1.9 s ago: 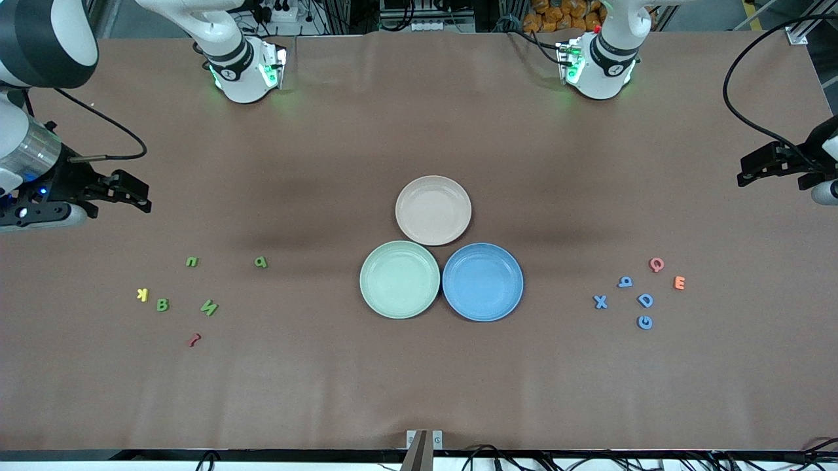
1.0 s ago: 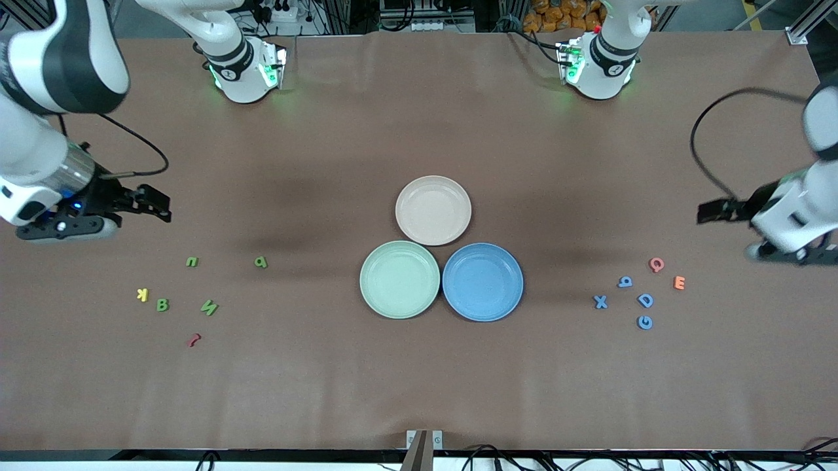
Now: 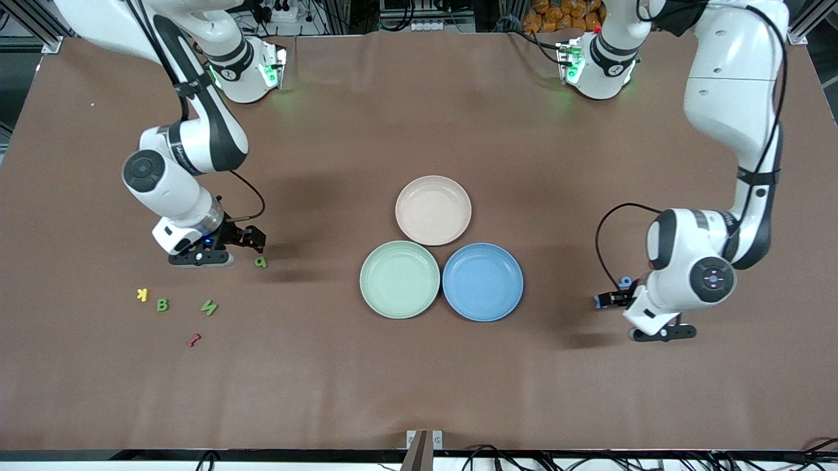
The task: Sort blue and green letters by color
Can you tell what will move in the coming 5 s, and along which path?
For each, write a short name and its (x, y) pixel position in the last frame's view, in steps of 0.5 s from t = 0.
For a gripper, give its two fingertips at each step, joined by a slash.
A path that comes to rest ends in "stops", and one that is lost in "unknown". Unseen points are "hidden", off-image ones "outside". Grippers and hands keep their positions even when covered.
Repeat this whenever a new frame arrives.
green letter P: (261, 262) (261, 262) (261, 262) (261, 262) (261, 264) (265, 271) (309, 273) (374, 278) (394, 284) stops
blue letter X: (601, 301) hidden hidden hidden hidden hidden hidden hidden hidden (488, 297) (488, 297)
robot's left gripper: (607, 302)/(643, 299) (588, 308)/(623, 305) (589, 308)/(623, 303) (587, 307)/(621, 300) (584, 304)/(610, 298) (591, 301)/(603, 298) (563, 307)/(573, 301) (512, 299)/(520, 291) (485, 297)/(496, 288) (510, 308)/(540, 289) (570, 287)/(603, 280)
robot's right gripper: (224, 251)/(259, 249) (232, 254)/(262, 255) (242, 262)/(268, 262) (247, 262)/(269, 262) (251, 262)/(269, 262) (257, 267)/(266, 267) (298, 271)/(308, 274) (372, 273)/(381, 278) (386, 275)/(401, 284) (374, 275)/(403, 292) (319, 280)/(353, 296)

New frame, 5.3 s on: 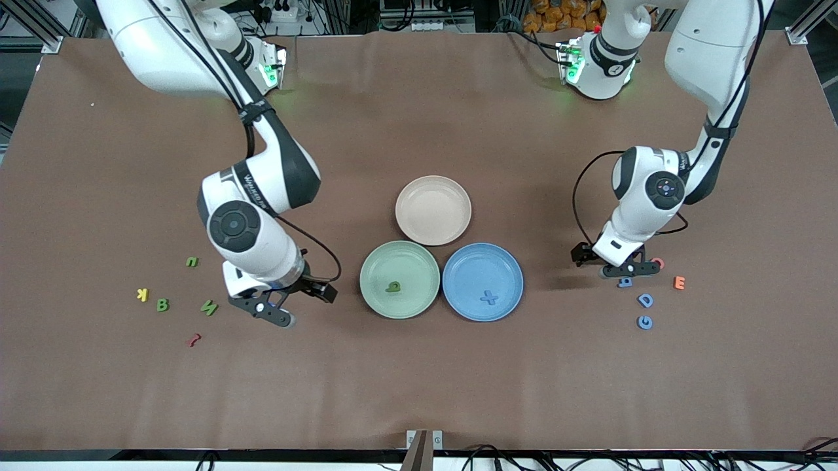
robot's left gripper: (579, 264)/(612, 262) (606, 267)/(640, 267) (614, 281)/(648, 280) (614, 280)/(648, 278) (610, 280)/(643, 278) (616, 284)/(636, 283) (621, 284)/(634, 284) (610, 290)/(623, 288) (553, 295)/(565, 290) (495, 288)/(506, 281) (493, 294)/(518, 281)
robot's right gripper: (291, 282)/(326, 297) (241, 281)/(274, 300) (196, 273)/(230, 288) (171, 276)/(204, 290) (172, 283)/(201, 295) (191, 292)/(217, 302) (195, 301)/(218, 310) (200, 303)/(220, 310) (205, 306)/(216, 310) stops

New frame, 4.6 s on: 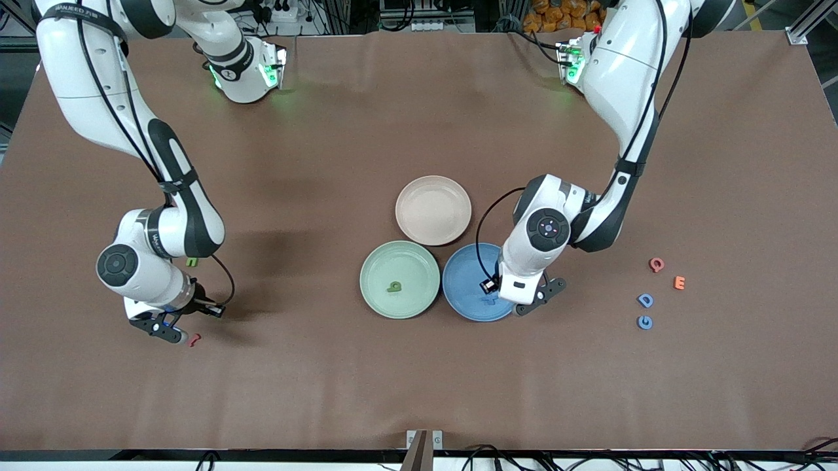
green letter N: (211, 309) (209, 309) (223, 306) (248, 305) (275, 302) (306, 296) (333, 290) (372, 281) (380, 273) stops
robot's left gripper: (492, 288)/(503, 281) (495, 295)/(524, 279) (542, 293)/(575, 282) (623, 295)/(657, 287) (641, 312)/(668, 290) (646, 316)/(670, 293) (639, 313)/(662, 290) (633, 312)/(656, 290) (638, 309)/(649, 297) (637, 307)/(645, 299) (615, 311)/(622, 303)
robot's right gripper: (209, 308)/(219, 313) (207, 307)/(218, 311) (224, 300)/(235, 306) (249, 298)/(258, 305) (276, 295)/(286, 302) (306, 287)/(315, 295) (329, 285)/(339, 293) (371, 281)/(380, 289) (394, 271)/(403, 278) stops

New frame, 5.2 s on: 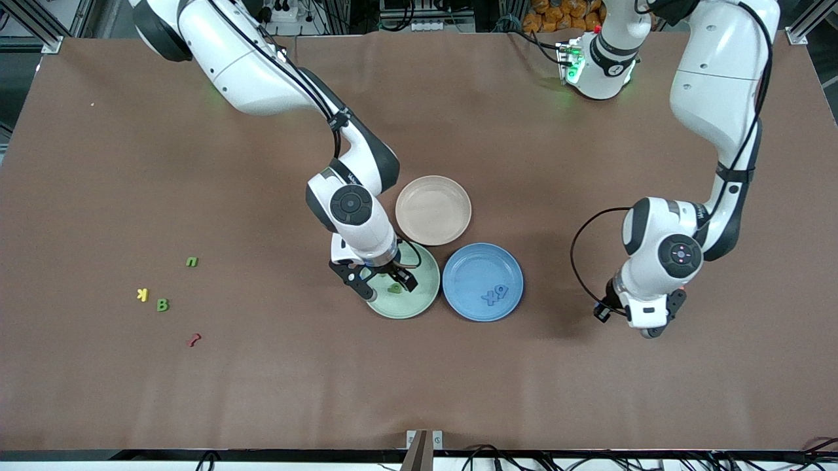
robot's left gripper: (599, 311)/(605, 302) (549, 307)/(554, 297) (504, 291)/(510, 281) (485, 281)/(492, 272) (485, 282)/(493, 271) (476, 280)/(490, 265) (516, 304)/(541, 281) (618, 326)/(641, 301) (632, 323)/(656, 301) (641, 323)/(669, 305) (637, 329)/(664, 311)
robot's right gripper: (383, 266)/(407, 285) (362, 266)/(388, 290) (294, 260)/(327, 283) (221, 262)/(258, 276) (176, 266)/(212, 281) (139, 277)/(172, 292) (126, 284)/(157, 299) (145, 301)/(172, 309) (138, 305)/(166, 304) (144, 303)/(169, 299) (154, 302)/(176, 298)

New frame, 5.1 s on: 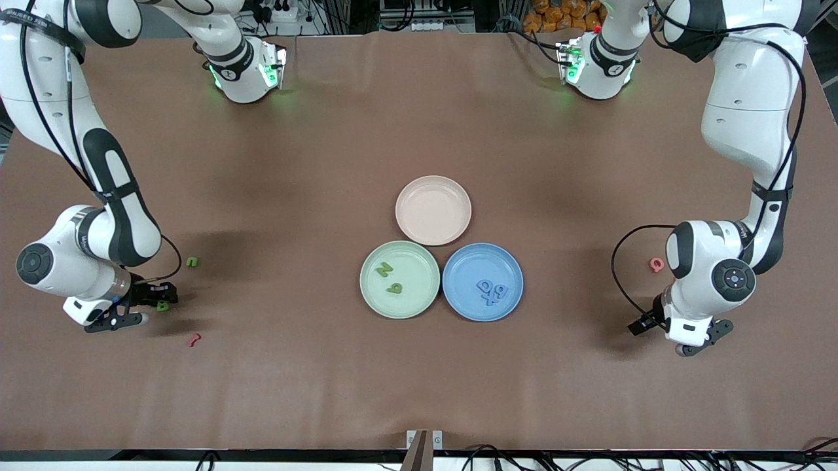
green letter B: (162, 305) (164, 307) (161, 310) (191, 313) (254, 310) (324, 297) (376, 281) (400, 271) (408, 270) stops
robot's left gripper: (635, 328)/(663, 310) (633, 328)/(660, 310) (633, 328)/(660, 310) (633, 328)/(660, 310) (633, 328)/(660, 311) (633, 328)/(660, 310) (639, 326)/(652, 317) (639, 327)/(652, 318) (631, 324)/(641, 317) (581, 319)/(590, 310) (510, 303)/(518, 293)
robot's right gripper: (155, 302)/(175, 298) (162, 302)/(171, 300) (156, 305)/(165, 304) (188, 307)/(198, 307) (254, 311)/(264, 313) (323, 292)/(332, 295) (373, 278)/(382, 282) (401, 262)/(410, 266) (400, 263)/(417, 269) (393, 260)/(425, 272) (378, 256)/(411, 271)

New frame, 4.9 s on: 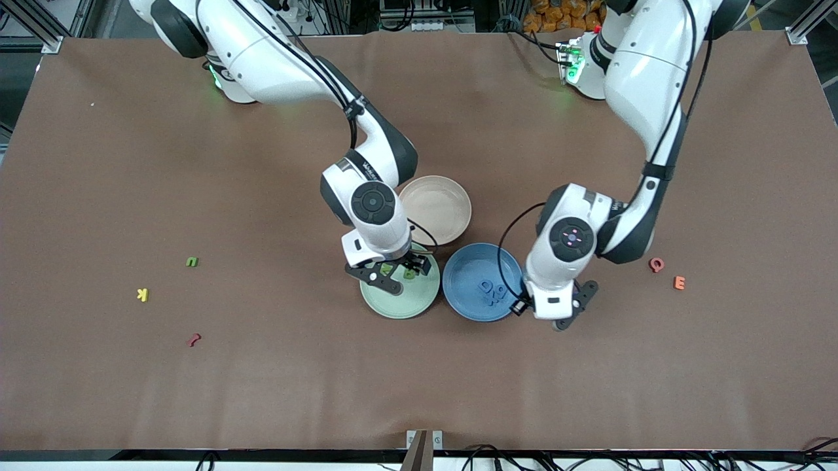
robot's left gripper: (521, 306)/(529, 296) (479, 290)/(488, 280) (467, 285)/(477, 276) (467, 286)/(477, 277) (462, 282)/(472, 273) (453, 279)/(473, 262) (510, 300)/(544, 284) (573, 311)/(609, 295) (676, 293)/(718, 284) (690, 249)/(734, 246) (706, 200)/(752, 197)
robot's right gripper: (384, 256)/(417, 270) (338, 243)/(373, 263) (279, 227)/(317, 247) (214, 220)/(255, 231) (174, 222)/(213, 230) (149, 221)/(186, 226) (140, 227)/(175, 231) (154, 243)/(186, 247) (165, 256)/(194, 256) (172, 258)/(198, 258) (175, 261)/(198, 260)

